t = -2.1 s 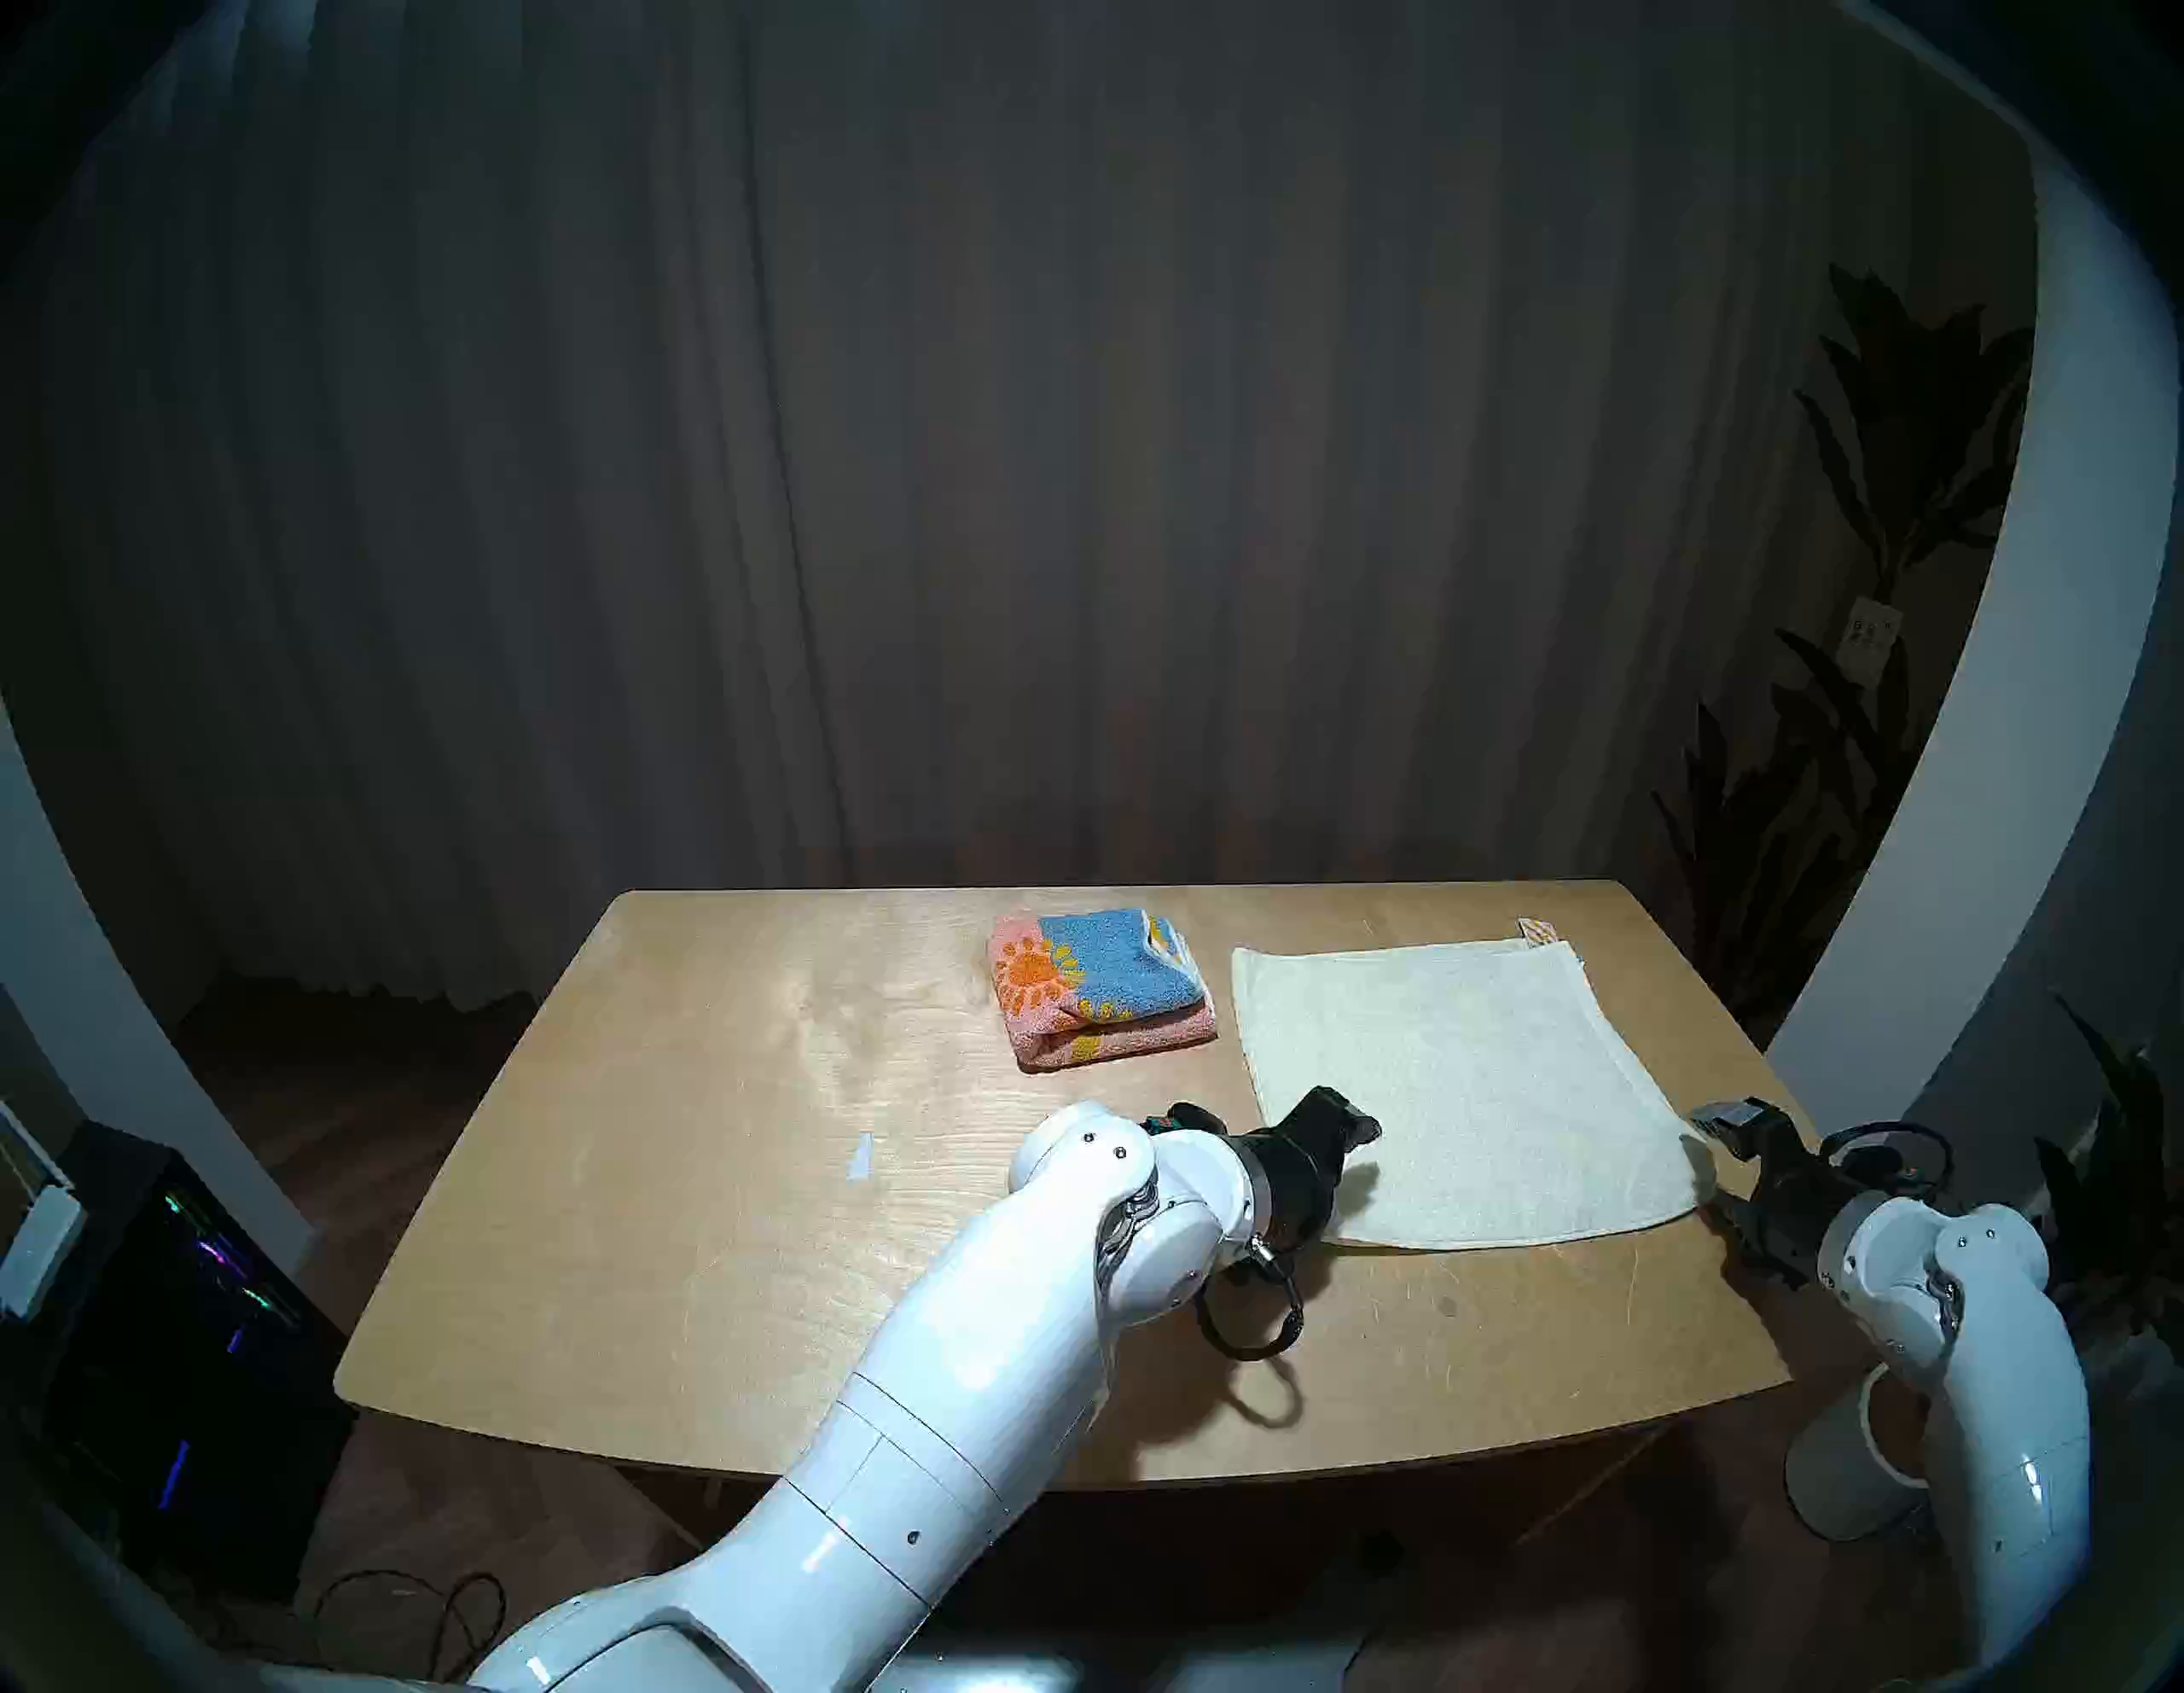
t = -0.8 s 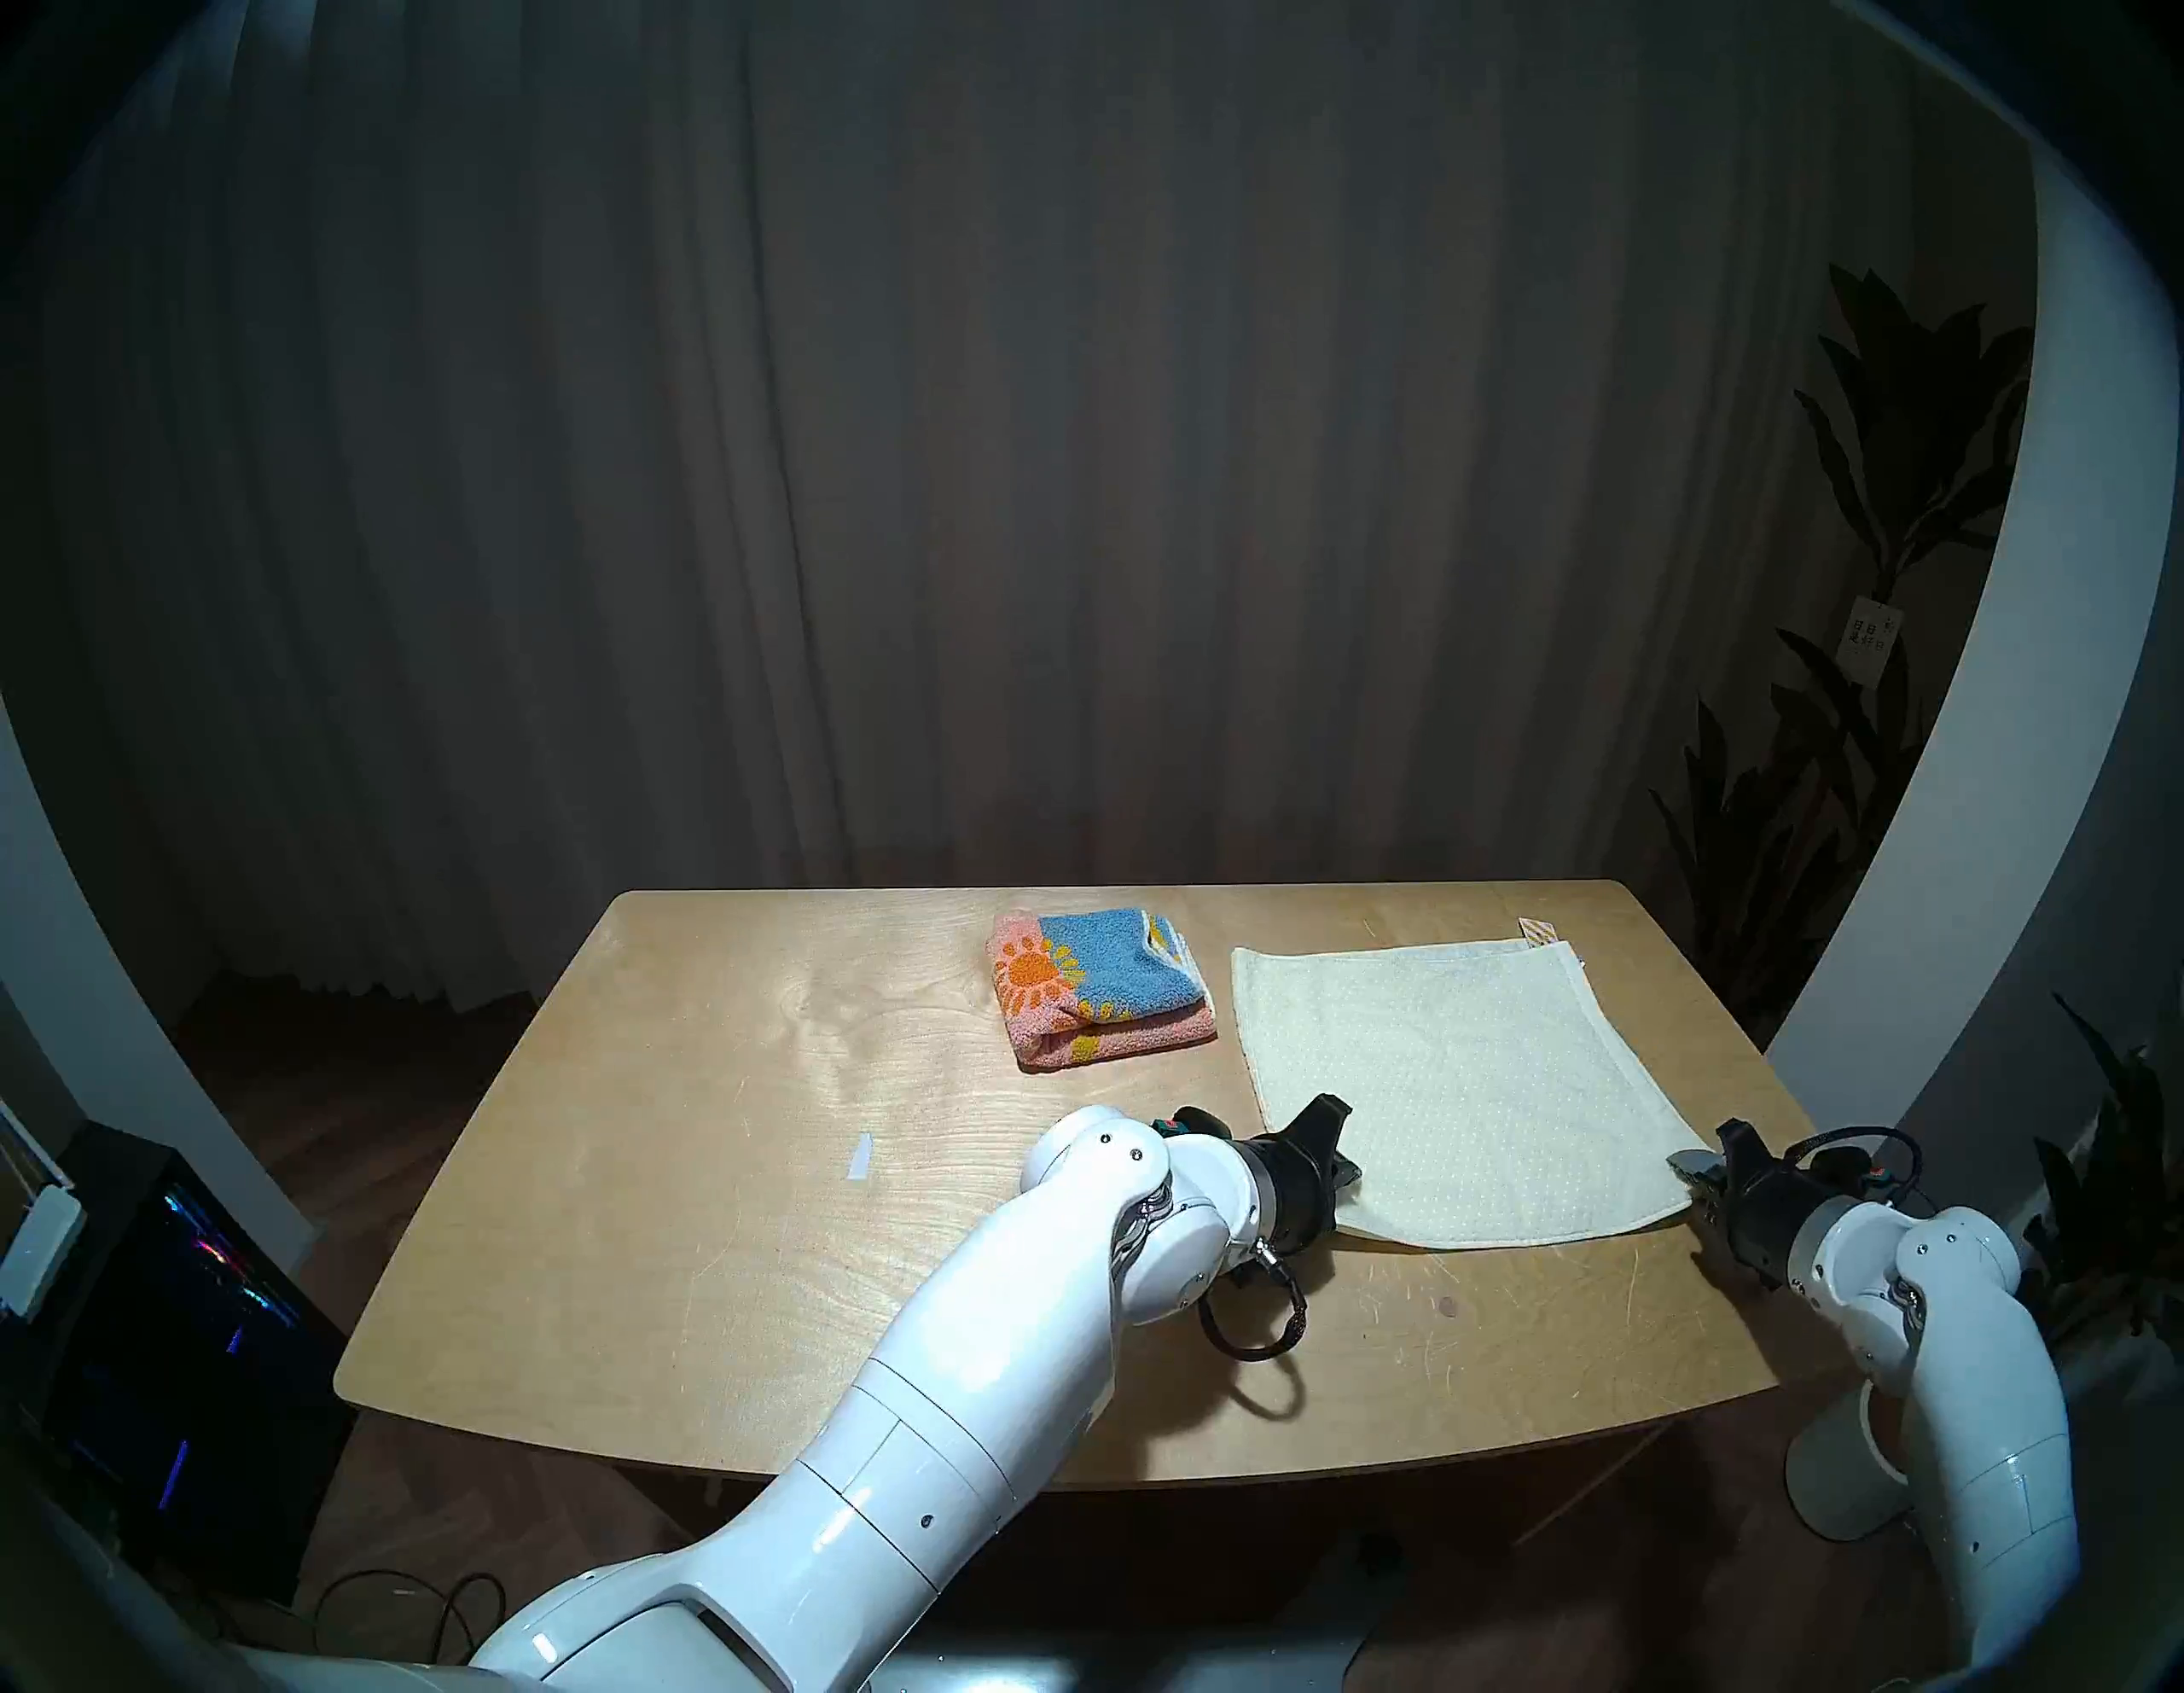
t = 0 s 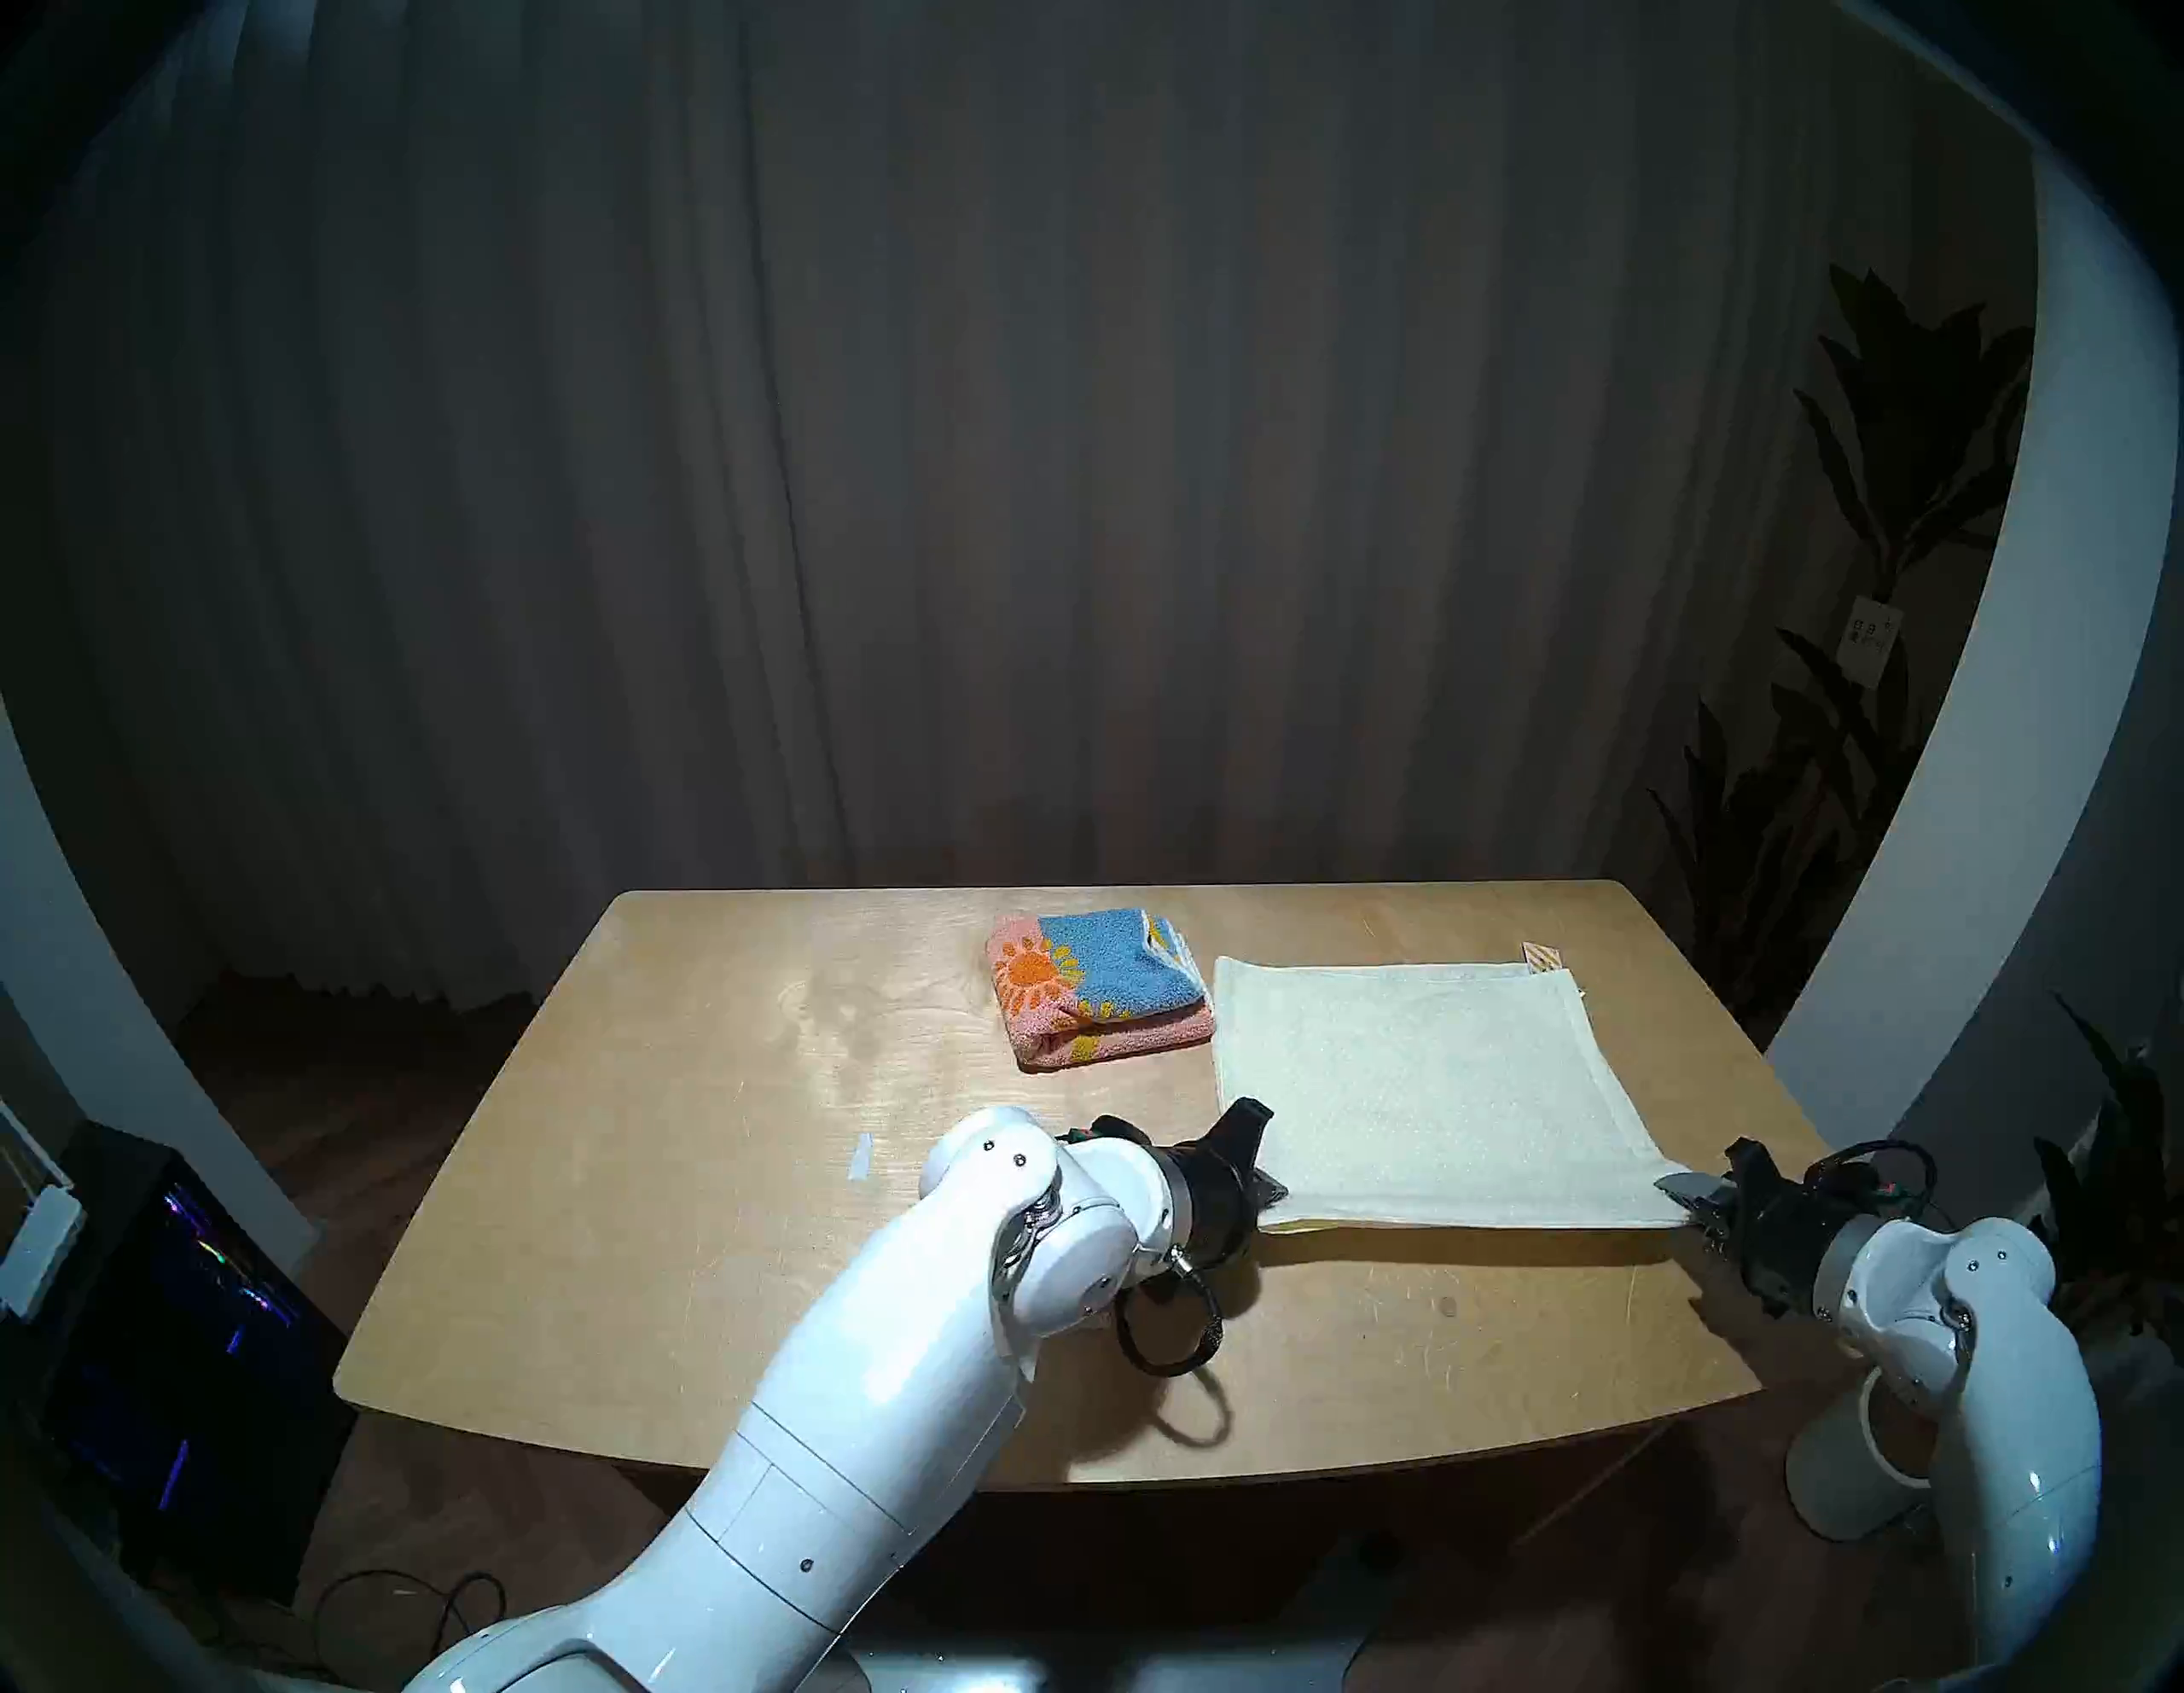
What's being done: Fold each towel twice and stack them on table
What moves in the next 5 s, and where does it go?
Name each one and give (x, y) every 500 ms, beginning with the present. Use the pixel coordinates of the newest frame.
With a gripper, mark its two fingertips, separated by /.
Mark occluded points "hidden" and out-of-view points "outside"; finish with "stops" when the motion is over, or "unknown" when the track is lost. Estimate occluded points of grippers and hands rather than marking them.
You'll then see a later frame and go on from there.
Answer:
pale yellow towel: (1433, 1099) (1432, 1097) (1430, 1075) (1423, 1072) (1420, 1058) stops
robot's left gripper: (1281, 1199)/(1283, 1197) (1269, 1190)/(1271, 1187) (1260, 1121)/(1262, 1119) (1255, 1077)/(1257, 1075) (1280, 1048)/(1282, 1046) (1271, 1023)/(1273, 1021) (1262, 1009)/(1264, 1007) (1261, 995)/(1264, 994) (1260, 995)/(1281, 975) (1255, 975)/(1291, 940) (1253, 946)/(1313, 886)
robot's right gripper: (1657, 1185)/(1656, 1183) (1662, 1158)/(1662, 1155) (1642, 1110)/(1641, 1107) (1611, 1075)/(1611, 1072) (1621, 1036)/(1621, 1033) (1602, 1018)/(1602, 1015) (1598, 1011)/(1589, 978) (1610, 998)/(1590, 923) (1599, 995)/(1582, 920) (1582, 978)/(1567, 904) (1578, 957)/(1564, 883)

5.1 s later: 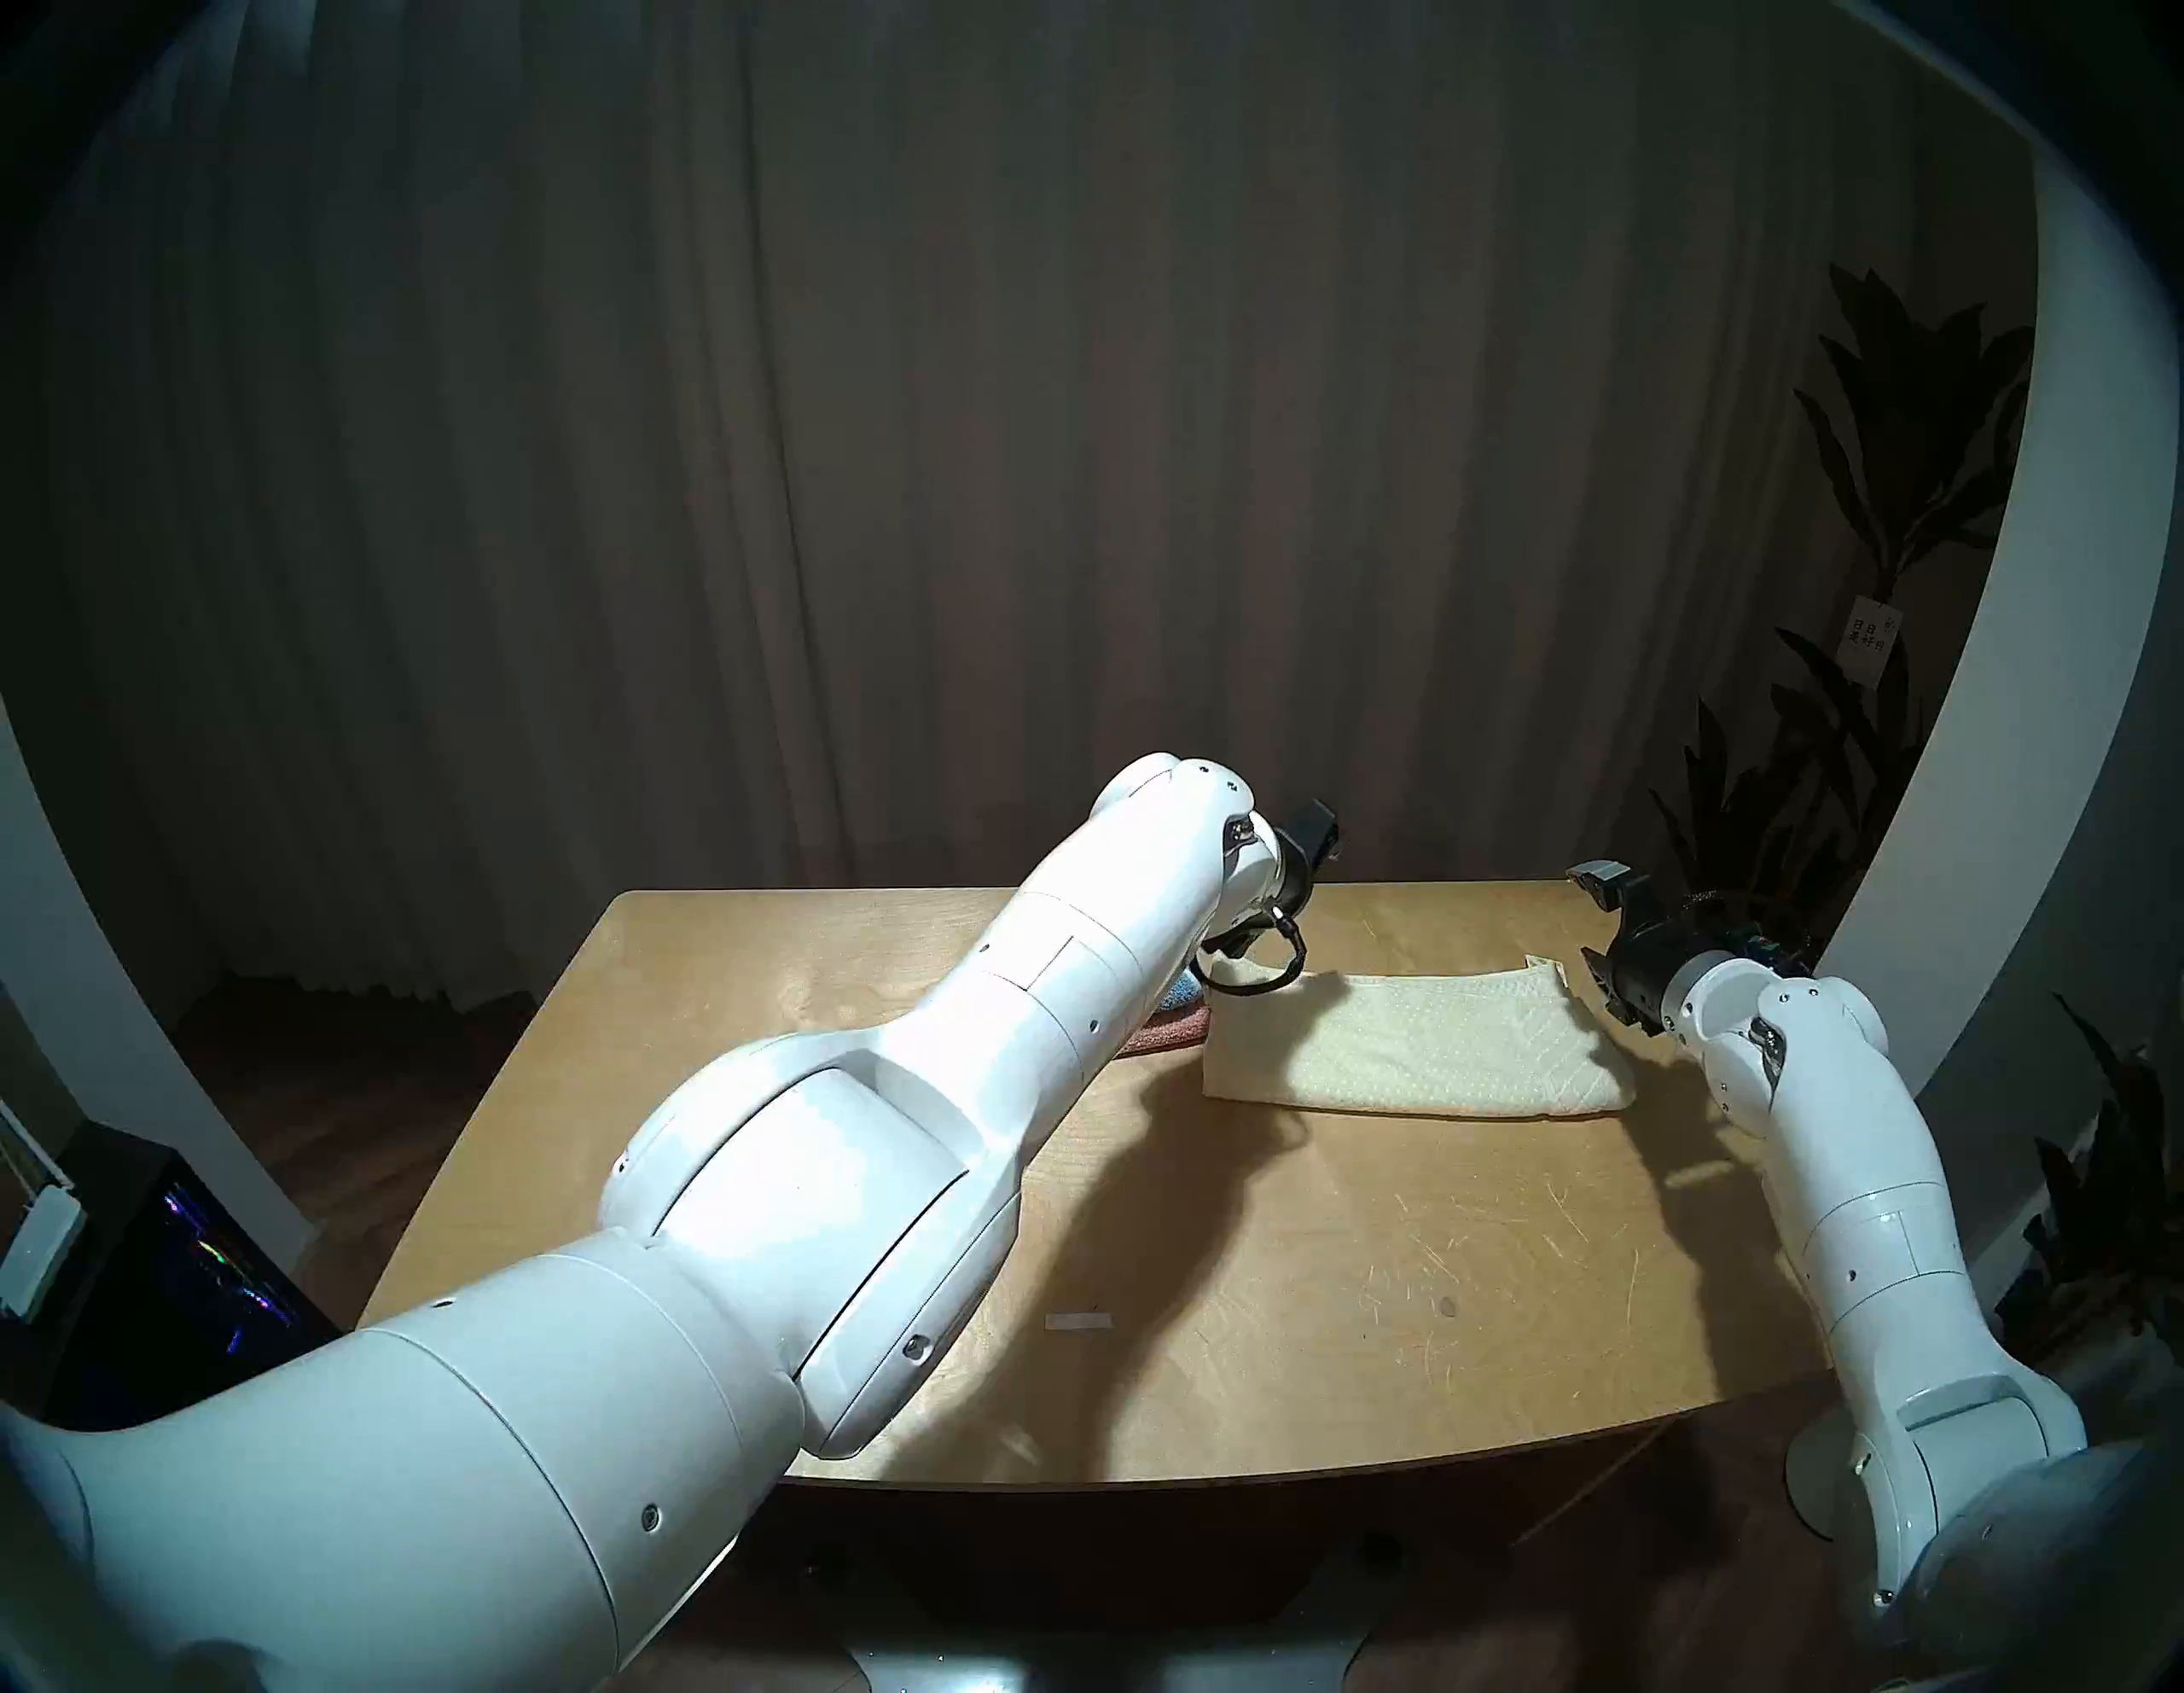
robot's left gripper: (1276, 923)/(1338, 860) (1284, 882)/(1338, 812) (1168, 855)/(1215, 785) (1073, 828)/(1114, 757) (1004, 825)/(1040, 753) (949, 859)/(982, 788) (906, 844)/(938, 773) (867, 841)/(897, 771) (839, 866)/(880, 802) (805, 894)/(858, 832) (810, 893)/(865, 830)
robot's right gripper: (1582, 945)/(1569, 871) (1586, 975)/(1575, 901) (1588, 1053)/(1576, 978) (1609, 1079)/(1601, 1004) (1628, 1097)/(1624, 1020) (1617, 1146)/(1617, 1068) (1625, 1167)/(1630, 1087) (1678, 1107)/(1676, 1027) (1688, 1151)/(1666, 1066) (1648, 1158)/(1631, 1076) (1628, 1141)/(1613, 1060)

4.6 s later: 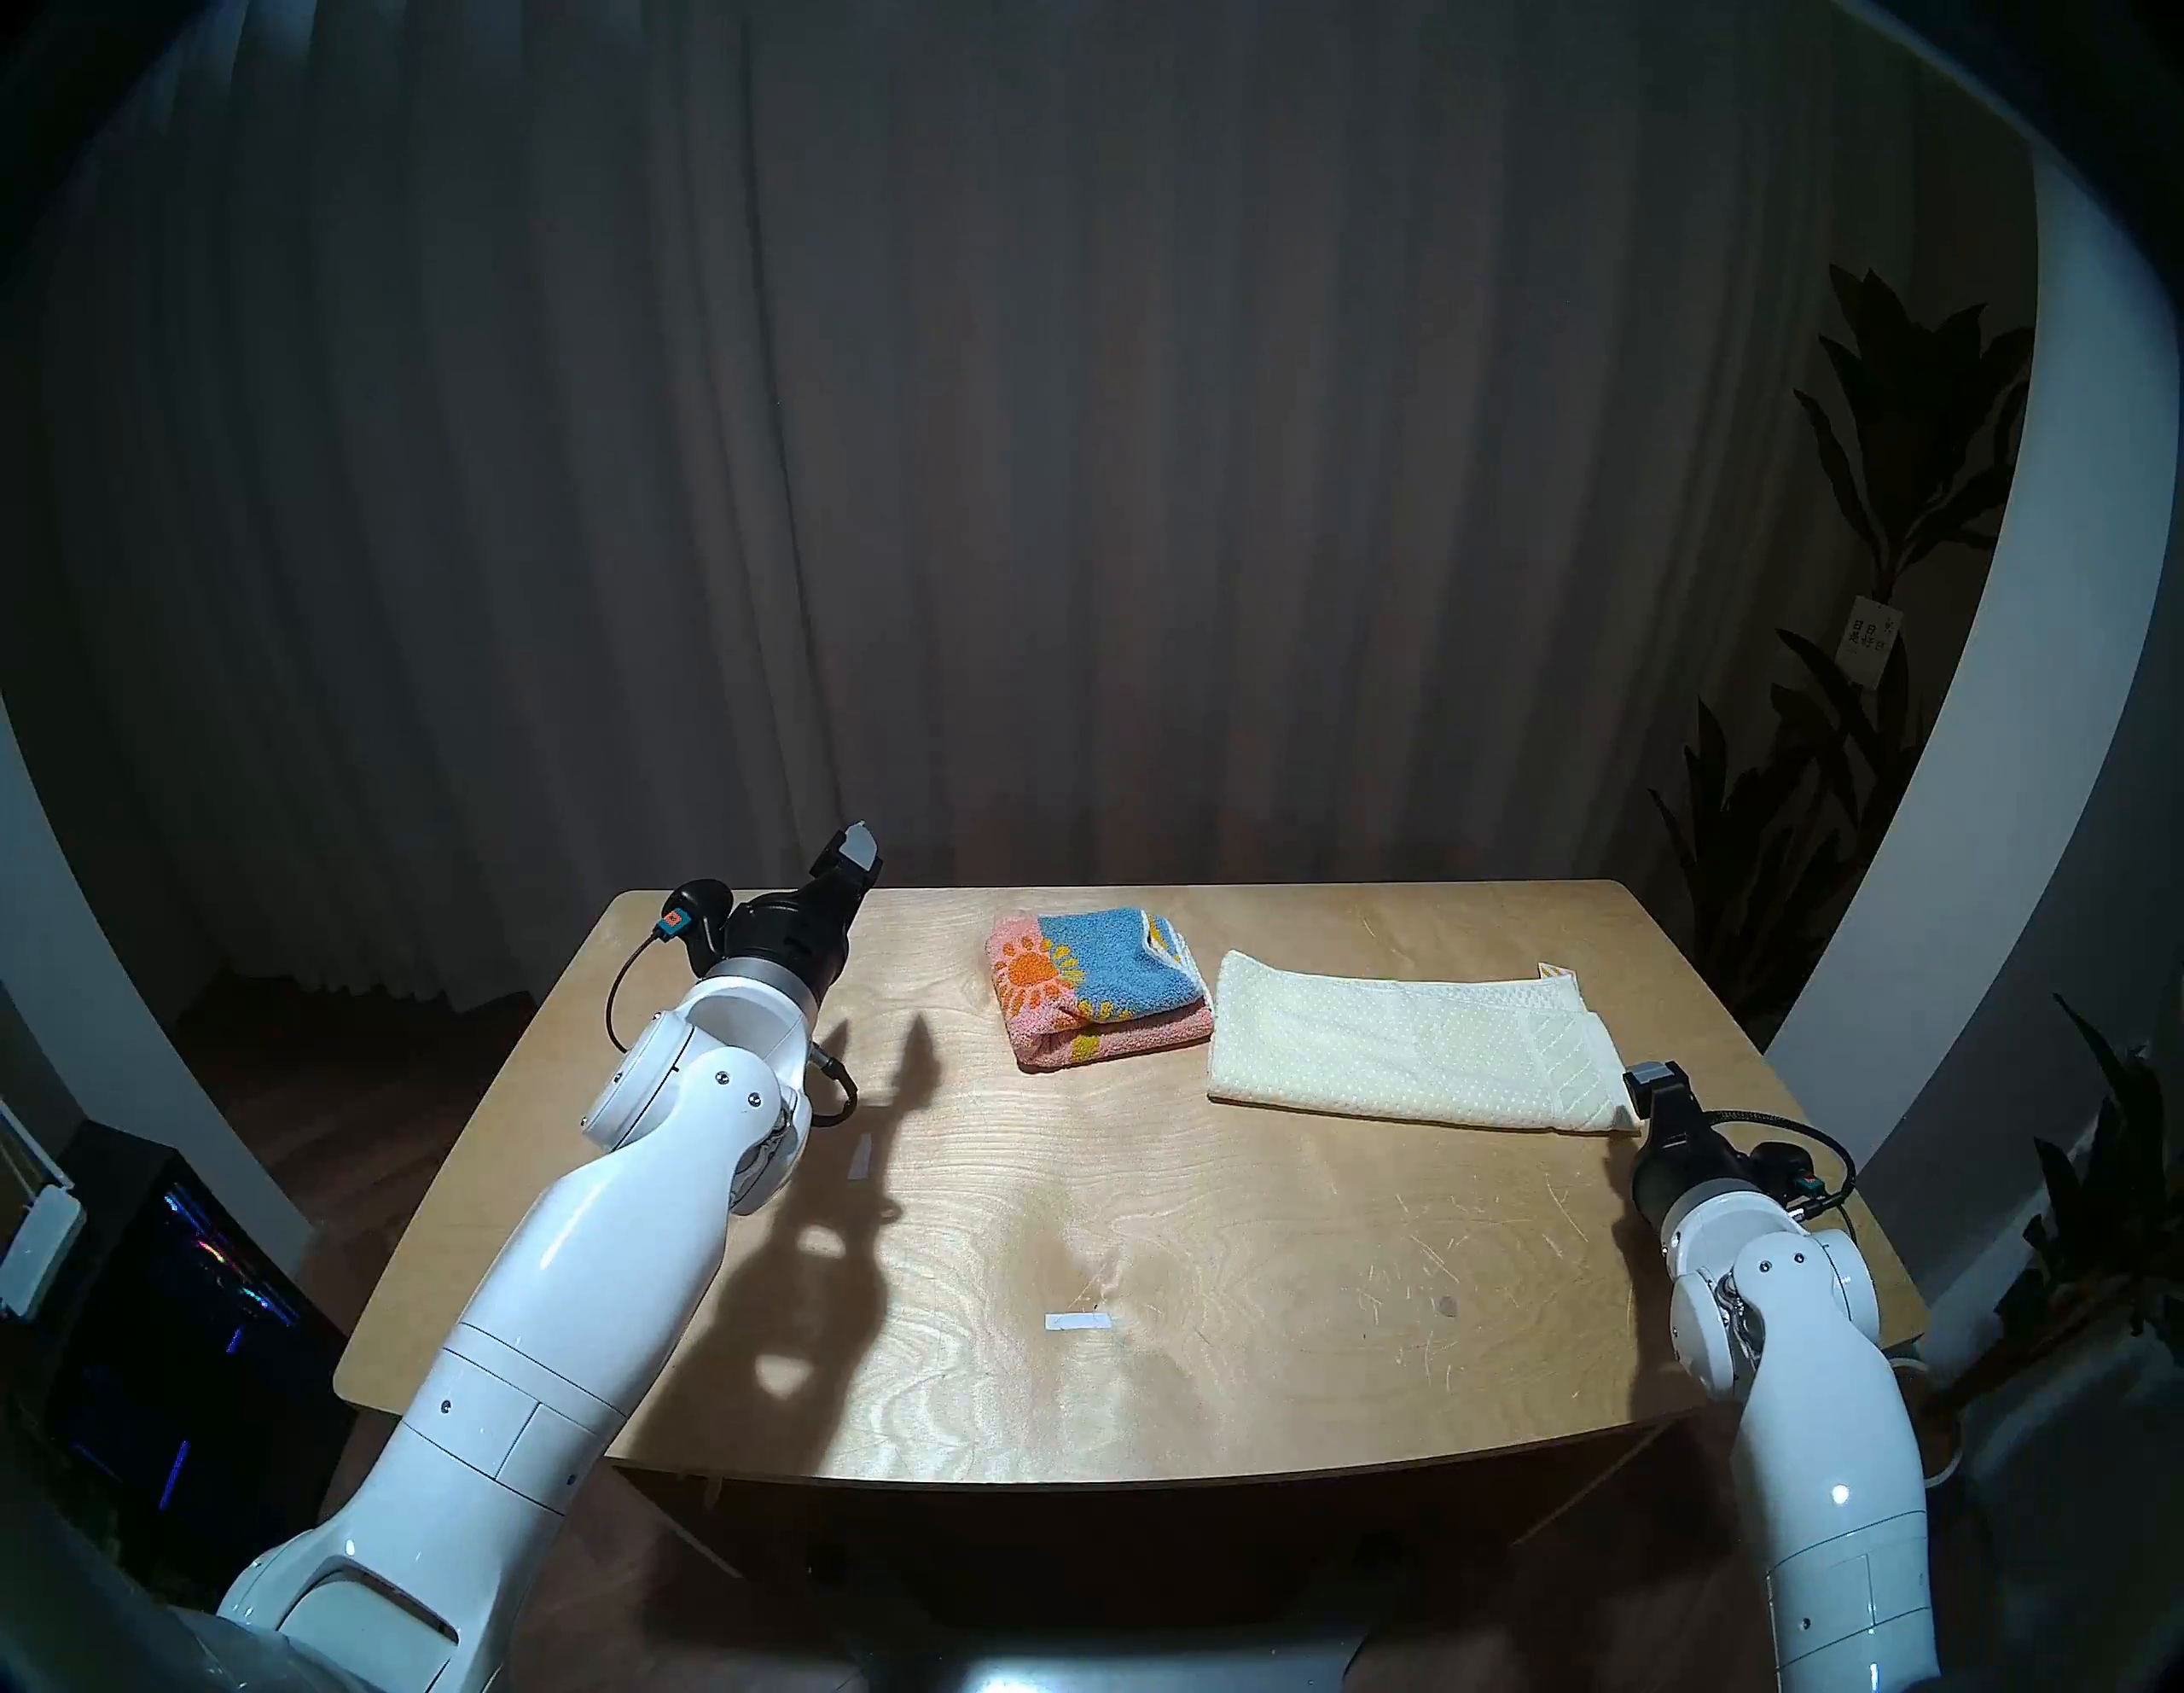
pale yellow towel: (1416, 1048) (1416, 1048) (1408, 1042) (1400, 1038) (1389, 1034) (1372, 1028) (1355, 1023) (1338, 1019) (1319, 1017) stops
robot's left gripper: (808, 894)/(861, 833) (808, 892)/(864, 828) (798, 889)/(853, 822) (778, 903)/(832, 833) (762, 921)/(812, 846) (714, 956)/(757, 874) (665, 991)/(700, 903) (614, 1015)/(642, 922) (574, 1044)/(597, 948) (561, 1055)/(583, 958) (576, 1049)/(601, 953)
robot's right gripper: (1644, 1153)/(1629, 1070) (1625, 1138)/(1609, 1056) (1601, 1106)/(1581, 1031) (1573, 1074)/(1571, 1068) (1566, 1065)/(1565, 1063) (1550, 987)/(1547, 985) (1457, 959)/(1455, 959) (1371, 955)/(1368, 956) (1287, 984)/(1285, 985) (1264, 1043)/(1262, 1045) (1261, 1070)/(1257, 1073)

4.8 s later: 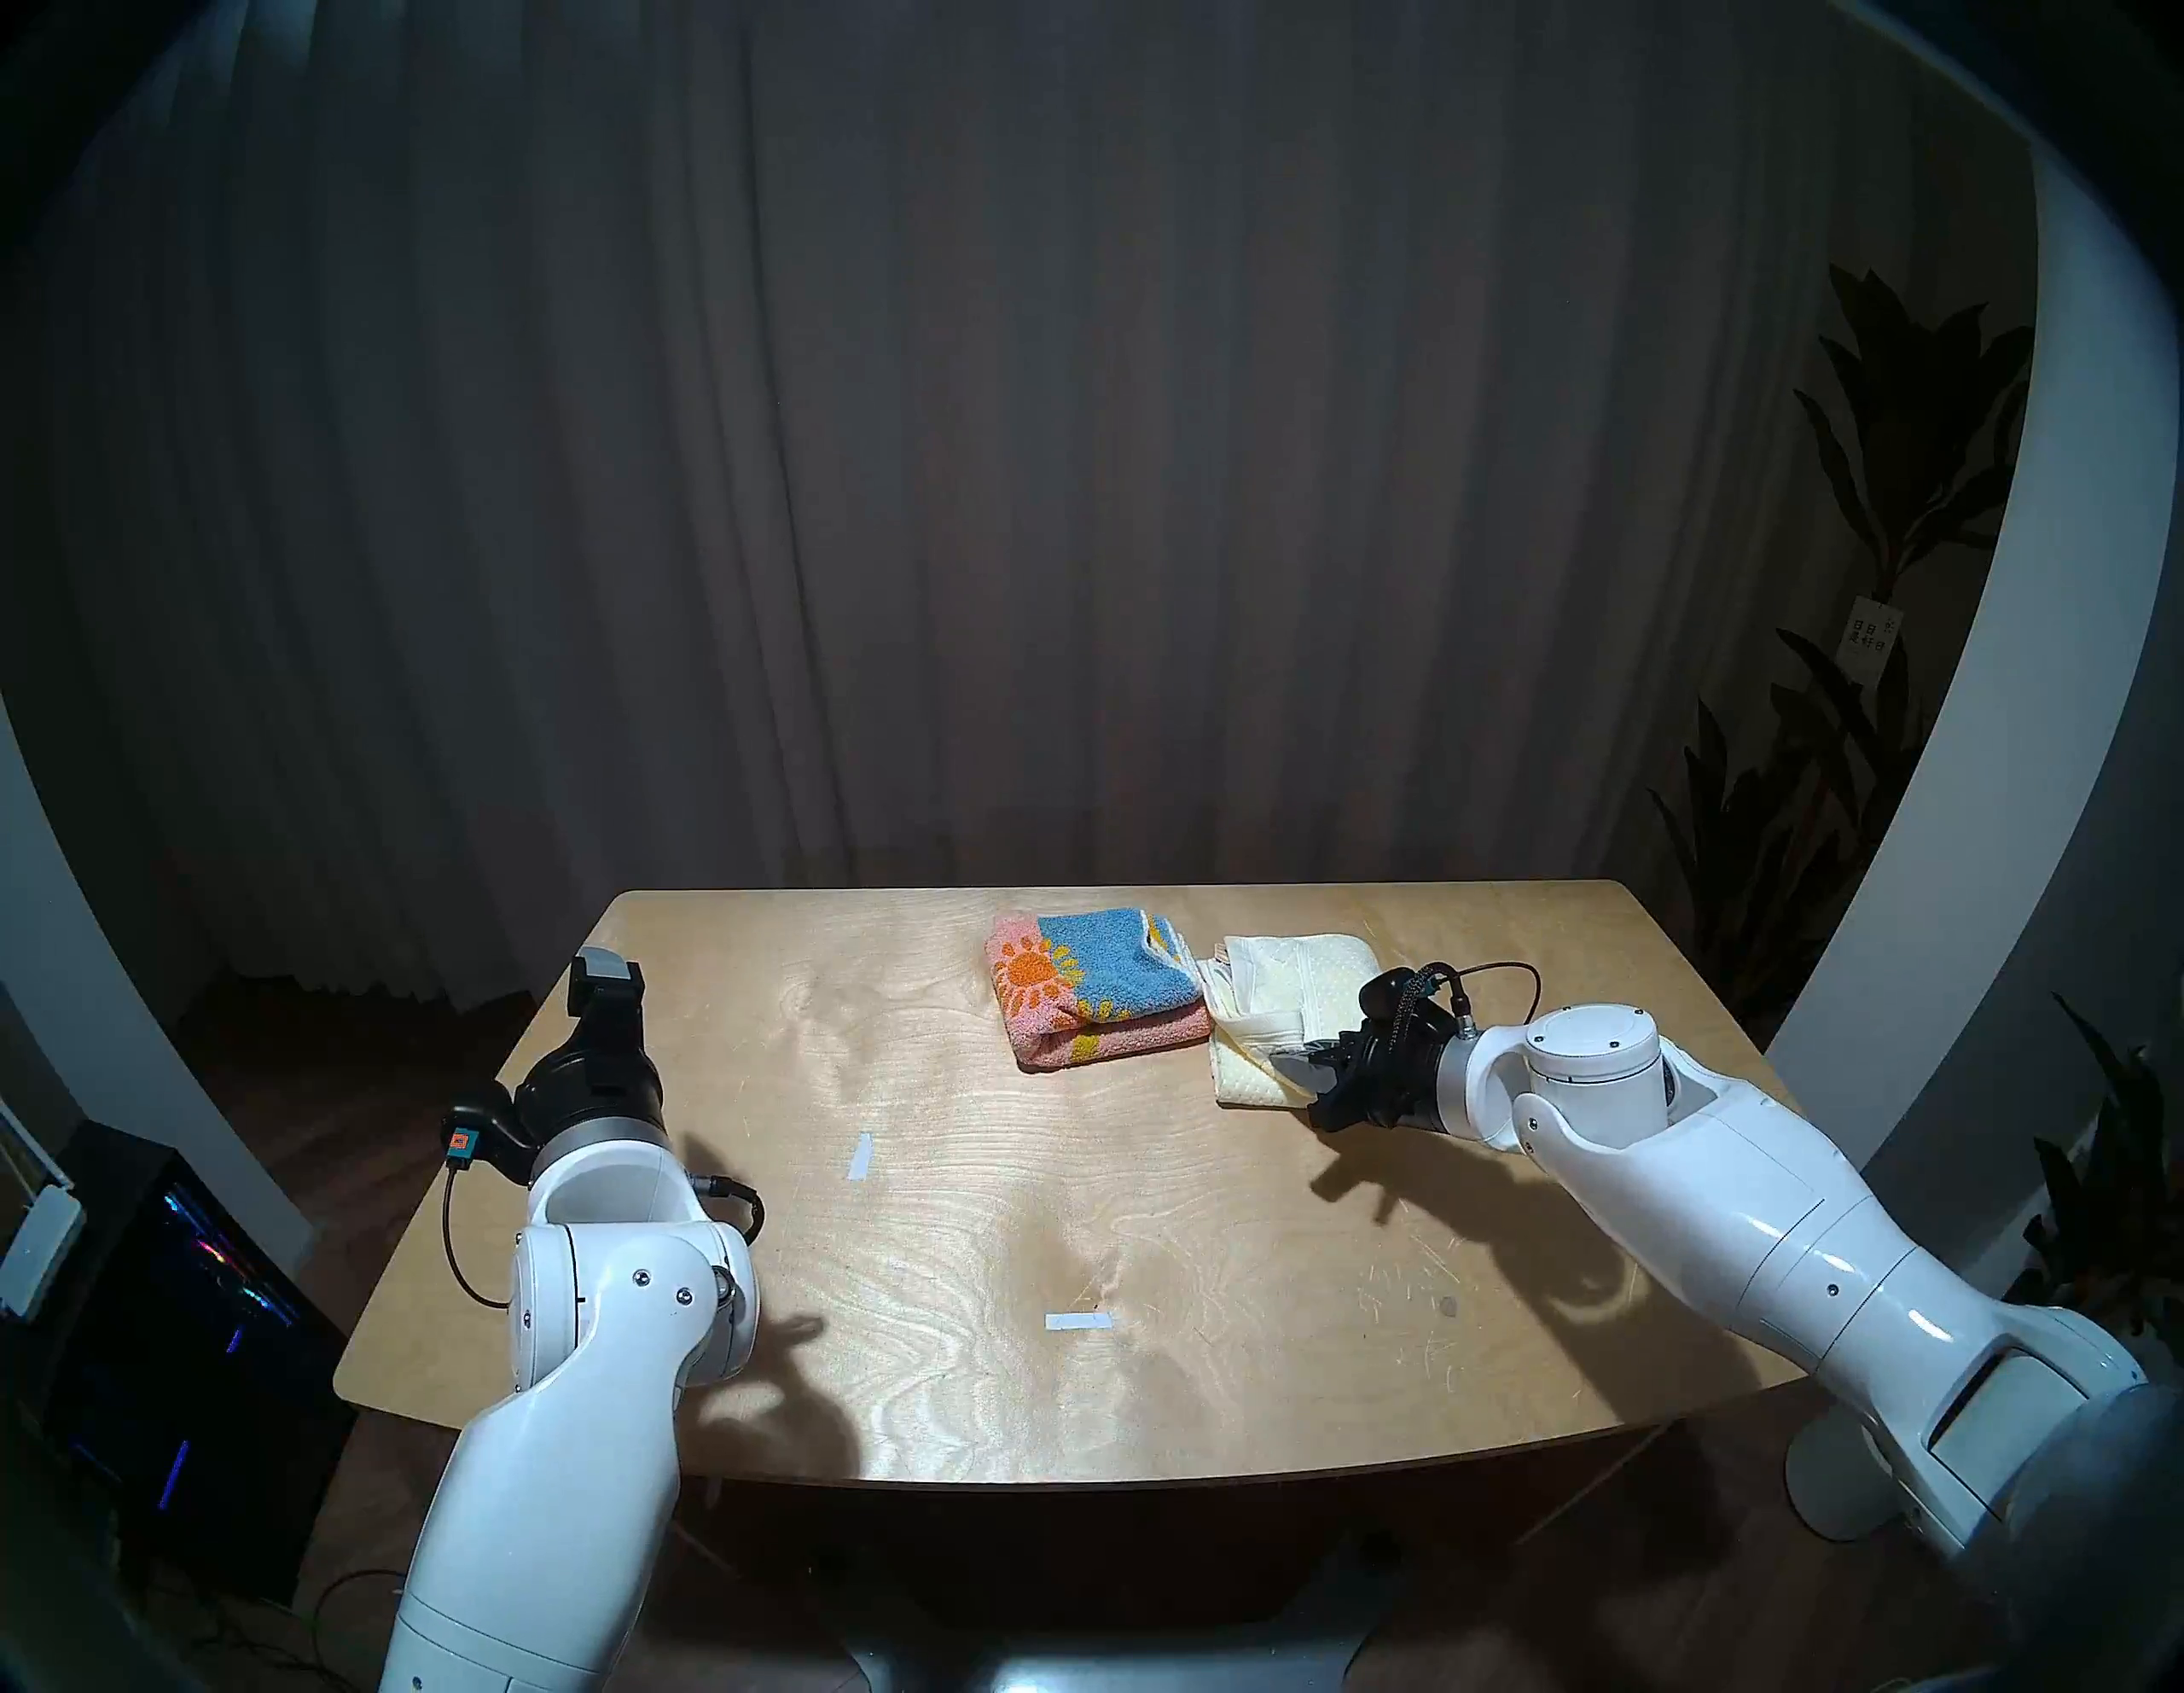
robot's left gripper: (570, 1052)/(593, 955) (570, 1046)/(595, 950) (612, 1032)/(647, 941) (797, 1054)/(835, 967) (943, 1080)/(980, 993) (1070, 1122)/(1102, 1037) (1166, 1148)/(1204, 1067) (1176, 1139)/(1213, 1060) (1175, 1133)/(1221, 1059) (1200, 1112)/(1250, 1044) (1213, 1090)/(1265, 1029)
robot's right gripper: (1273, 1058)/(1271, 1059) (1273, 1061)/(1224, 1099) (1329, 1094)/(1274, 1127) (1399, 1072)/(1351, 1067) (1465, 1070)/(1424, 1034) (1511, 1095)/(1470, 1040) (1510, 1107)/(1466, 1044) (1472, 1104)/(1434, 1039) (1438, 1093)/(1404, 1028) (1422, 1078)/(1388, 1013) (1412, 1062)/(1381, 997)

